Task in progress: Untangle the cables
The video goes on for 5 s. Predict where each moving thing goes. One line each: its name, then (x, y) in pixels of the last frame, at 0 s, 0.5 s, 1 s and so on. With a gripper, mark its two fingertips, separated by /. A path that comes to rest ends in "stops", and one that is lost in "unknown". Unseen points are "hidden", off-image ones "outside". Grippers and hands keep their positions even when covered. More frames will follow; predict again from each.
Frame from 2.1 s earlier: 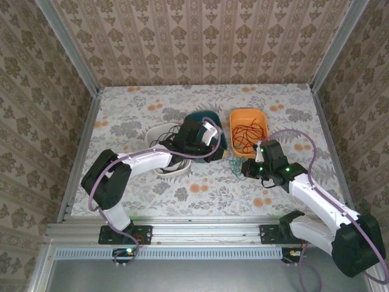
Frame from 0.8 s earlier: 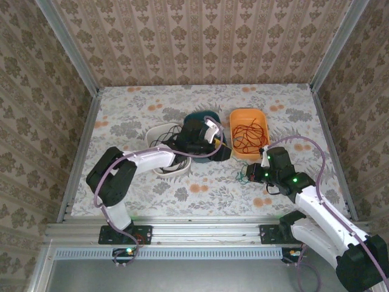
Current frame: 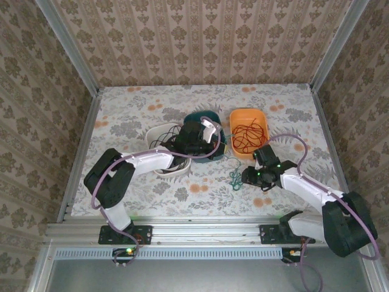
dark teal bin: (205, 136) (205, 136) (205, 136) (205, 136) (208, 140) (211, 146) stops
robot's left gripper: (226, 147)/(227, 147) (205, 128)/(206, 128) (198, 125)/(213, 128) (209, 142)/(223, 152) (223, 156)/(235, 167) (228, 166)/(236, 182) (220, 155)/(229, 173) (221, 150)/(232, 168) (223, 148)/(232, 161) (226, 151)/(232, 162) (232, 156)/(235, 163)
robot's right gripper: (244, 179)/(252, 180) (247, 170)/(255, 172) (245, 174)/(254, 176) (239, 187)/(240, 187) (244, 174)/(251, 175) (242, 177)/(249, 178) (240, 179)/(247, 180) (244, 173)/(245, 174) (242, 165)/(243, 165) (237, 168)/(238, 168) (235, 166)/(236, 166)

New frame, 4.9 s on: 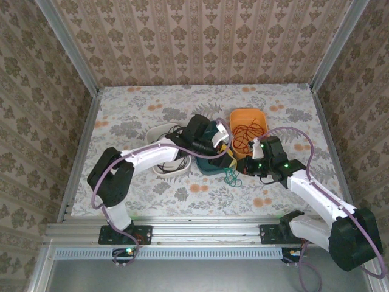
green cable: (232, 177) (232, 178) (243, 177) (254, 175) (260, 175) (257, 177) (256, 178) (258, 178) (261, 181) (258, 183) (238, 170)
robot's left gripper: (232, 155)/(235, 162) (231, 161)/(234, 169) (234, 162)/(235, 162) (227, 158)/(227, 158) (208, 137)/(208, 137) (219, 146)/(223, 150) (211, 137)/(220, 143) (210, 137)/(219, 142) (211, 137)/(219, 142) (212, 137)/(223, 144) (222, 137)/(231, 145)
robot's right gripper: (235, 167)/(236, 167) (235, 166)/(236, 166) (241, 165)/(242, 165) (261, 168)/(261, 168) (282, 186)/(282, 187) (277, 180)/(283, 187) (261, 174)/(269, 178) (253, 176)/(262, 178) (250, 180)/(260, 180) (253, 177)/(254, 177) (237, 159)/(237, 159)

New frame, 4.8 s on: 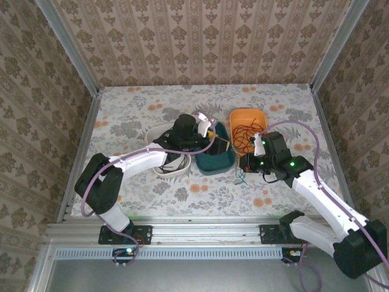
green cable: (241, 172) (235, 167) (234, 161) (233, 153) (227, 149) (216, 144) (209, 140) (213, 141) (216, 148) (217, 150) (220, 149)
robot's left gripper: (218, 137)/(229, 144) (225, 140)/(233, 147) (230, 142)/(236, 148) (235, 142)/(236, 143) (218, 134)/(218, 134) (193, 121)/(193, 121) (185, 120)/(186, 120) (199, 122)/(199, 122) (203, 131)/(214, 134) (222, 142)/(228, 146) (228, 139)/(228, 139)
robot's right gripper: (239, 162)/(240, 163) (235, 157)/(235, 157) (234, 155)/(234, 155) (232, 156)/(233, 156) (261, 160)/(262, 160) (268, 161)/(268, 161) (227, 146)/(228, 146) (234, 145)/(234, 145) (235, 147)/(236, 147) (231, 149)/(231, 149) (236, 149)/(236, 149)

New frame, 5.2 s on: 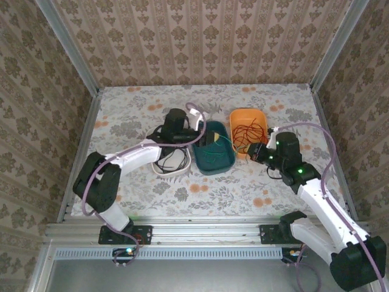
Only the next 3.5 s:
green cable: (221, 148) (218, 146) (212, 146) stops
robot's left gripper: (218, 136)/(218, 136) (201, 128)/(207, 129) (175, 120)/(191, 120) (158, 125)/(177, 123) (100, 142)/(124, 131) (92, 164)/(113, 156) (96, 152)/(117, 143) (112, 141)/(133, 138)
robot's right gripper: (248, 147)/(249, 148) (244, 150)/(244, 150) (236, 140)/(237, 140) (216, 144)/(223, 146) (251, 134)/(266, 140) (273, 137)/(295, 144) (265, 137)/(286, 138) (261, 135)/(282, 135)

